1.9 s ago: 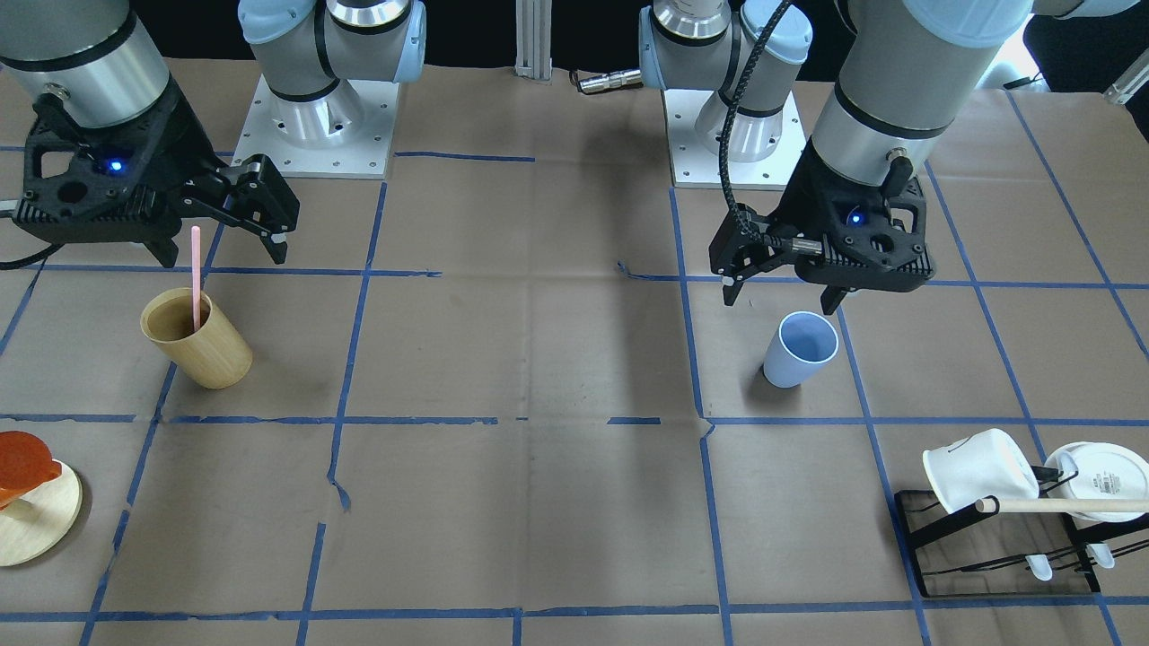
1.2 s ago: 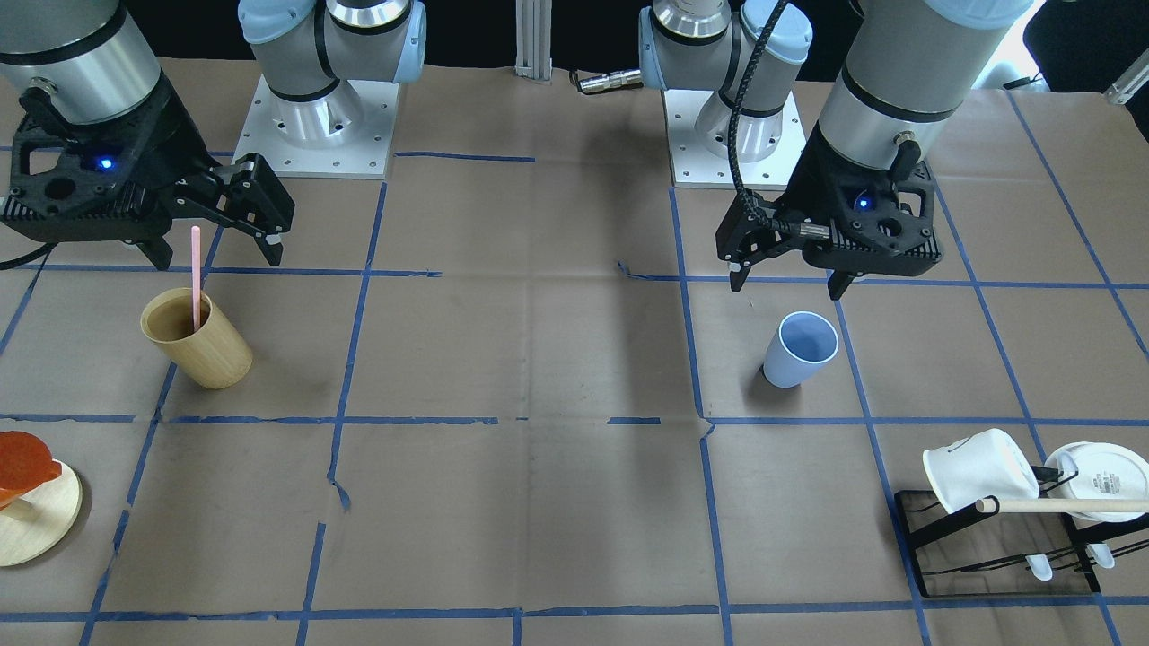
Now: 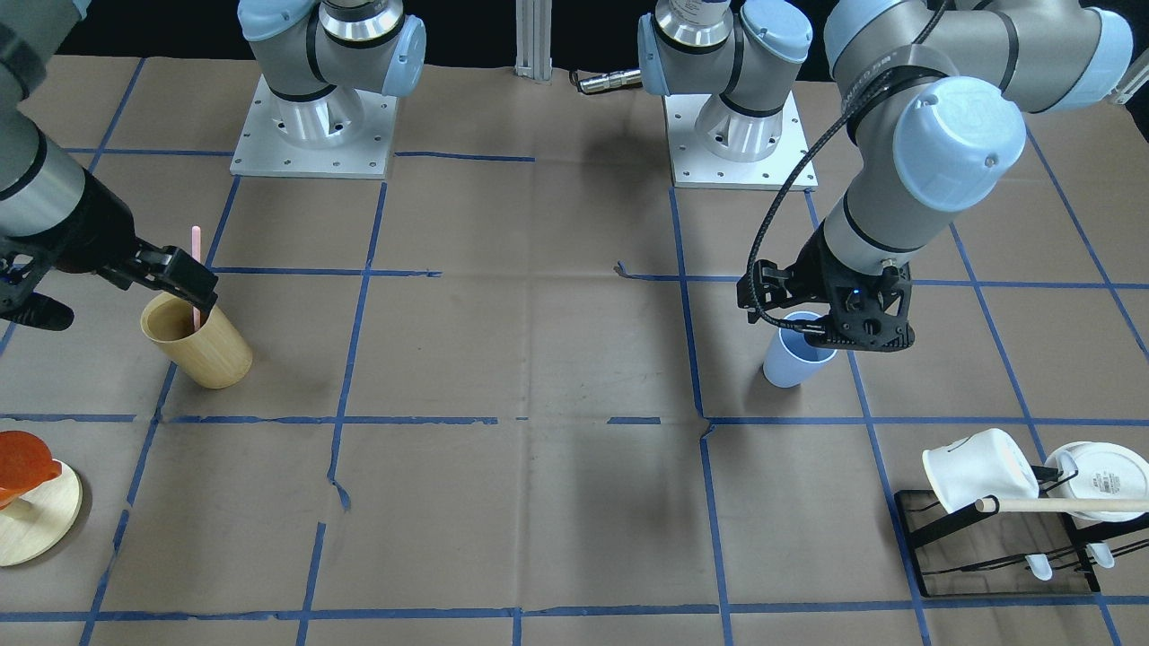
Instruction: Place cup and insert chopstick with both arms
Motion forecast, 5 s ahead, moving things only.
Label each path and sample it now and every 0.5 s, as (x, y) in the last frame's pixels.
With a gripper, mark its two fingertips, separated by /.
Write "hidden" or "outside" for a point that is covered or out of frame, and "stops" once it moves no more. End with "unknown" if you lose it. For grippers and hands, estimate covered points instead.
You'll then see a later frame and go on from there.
light blue cup: (799, 350) (799, 350) (799, 350) (799, 350) (799, 350) (796, 349) (780, 351) (713, 366) (645, 381) (604, 387) (568, 390)
pink chopstick: (198, 298) (198, 298) (198, 298) (198, 298) (198, 298) (199, 299) (195, 297) (161, 274) (126, 250) (146, 241) (178, 236)
robot's left gripper: (827, 320)/(753, 316) (810, 335)/(742, 330) (844, 339)/(777, 339) (867, 335)/(802, 335) (860, 332)/(798, 331) (848, 333)/(798, 333) (827, 337)/(821, 337) (811, 341)/(809, 341) (694, 361)/(691, 362) (576, 368)/(573, 369) (561, 372)/(559, 373)
robot's right gripper: (210, 303)/(133, 282) (190, 309)/(126, 281) (224, 296)/(165, 269) (225, 290)/(164, 263) (234, 276)/(180, 253) (231, 260)/(209, 250) (219, 248)/(214, 246) (186, 218)/(181, 216) (143, 177)/(138, 174) (145, 164)/(140, 162) (180, 168)/(176, 166)

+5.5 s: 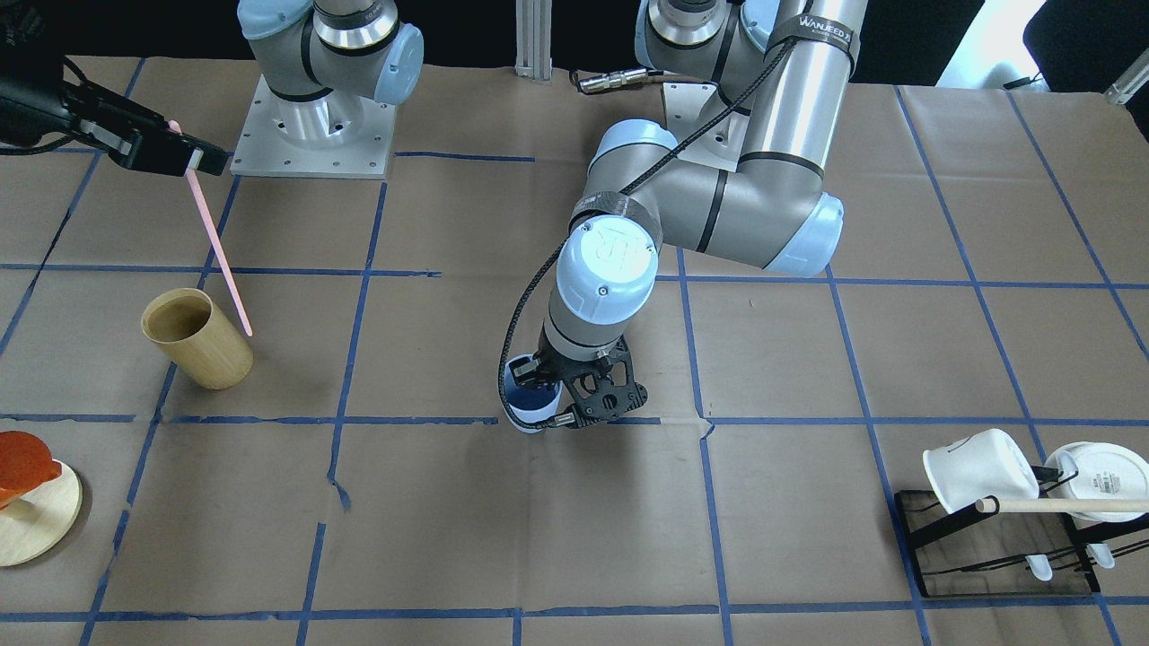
pink chopstick: (212, 230) (270, 230) (329, 231) (389, 233) (453, 259) (474, 295) (492, 323) (494, 342) (495, 362) stops
robot's left gripper: (564, 378)/(555, 381) (612, 378)/(549, 390) (696, 321)/(612, 313) (781, 266)/(693, 253) (809, 246)/(721, 235) (817, 258)/(727, 248) stops
robot's right gripper: (226, 166)/(223, 163) (272, 166)/(270, 163) (342, 161)/(340, 157) (403, 175)/(401, 171) (471, 206)/(468, 201) (500, 250)/(497, 245) (507, 281)/(504, 276) (517, 292)/(515, 288) (520, 314)/(510, 296) (517, 349)/(493, 297) (457, 356)/(417, 306)

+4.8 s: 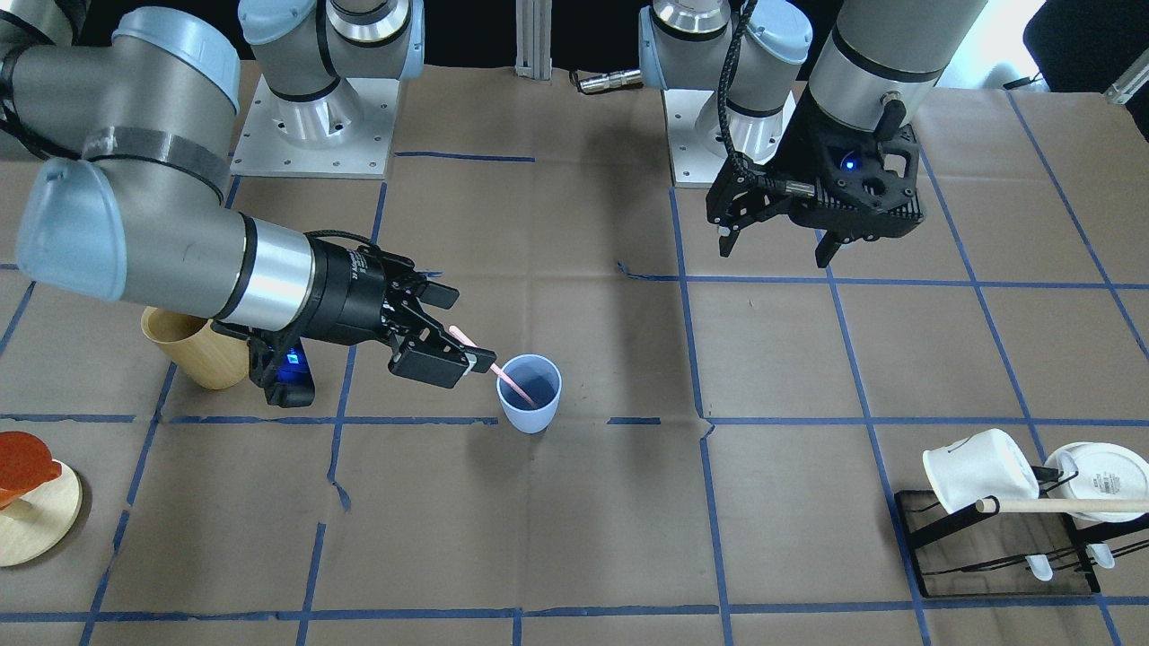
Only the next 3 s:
robot's right gripper: (489, 361)/(456, 302) (371, 334)/(317, 299) (277, 252)/(196, 231) (292, 235)/(205, 214) (305, 238)/(218, 221) (323, 240)/(234, 230) (327, 248)/(239, 239)

